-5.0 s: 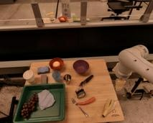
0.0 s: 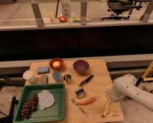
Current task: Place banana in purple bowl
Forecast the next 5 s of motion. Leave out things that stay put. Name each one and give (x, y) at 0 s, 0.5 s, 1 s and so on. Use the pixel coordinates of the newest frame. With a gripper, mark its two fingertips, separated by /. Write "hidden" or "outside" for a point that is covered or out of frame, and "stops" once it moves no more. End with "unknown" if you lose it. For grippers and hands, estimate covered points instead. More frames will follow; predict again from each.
robot's right gripper: (112, 109)/(103, 92) (113, 110)/(103, 94) (113, 109)/(102, 94) (113, 109)/(102, 94) (114, 109)/(102, 95) (114, 109)/(101, 95) (114, 108)/(101, 95) (114, 109)/(101, 95) (114, 109)/(102, 95) (114, 110)/(103, 97) (110, 105)/(107, 100)

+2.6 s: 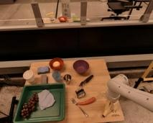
yellow banana: (109, 107) (109, 107) (109, 107) (109, 107) (108, 106) (107, 105) (105, 101) (103, 97) (102, 93) (100, 89) (98, 85)
robot's right gripper: (114, 109)/(101, 95) (114, 108)/(101, 95) (114, 108)/(101, 95) (114, 109)/(102, 96) (113, 109)/(103, 98) (110, 103)/(108, 101) (110, 98)/(109, 97) (109, 93)/(108, 93) (107, 88)/(106, 87) (106, 85)/(105, 83) (105, 80)/(102, 78)

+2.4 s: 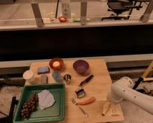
yellow banana: (107, 106) (106, 102) (104, 98) (102, 94) (100, 90) (98, 86) (97, 82) (95, 78) (93, 74) (91, 70) (90, 67)
robot's right gripper: (110, 105)/(107, 100) (110, 99)/(109, 98) (109, 95)/(108, 94) (107, 89)/(106, 88) (106, 85)/(105, 84) (106, 82)/(102, 79) (103, 77)/(102, 76) (99, 73)/(98, 72) (95, 69)/(94, 68) (92, 66)/(91, 66) (90, 65)/(89, 64)

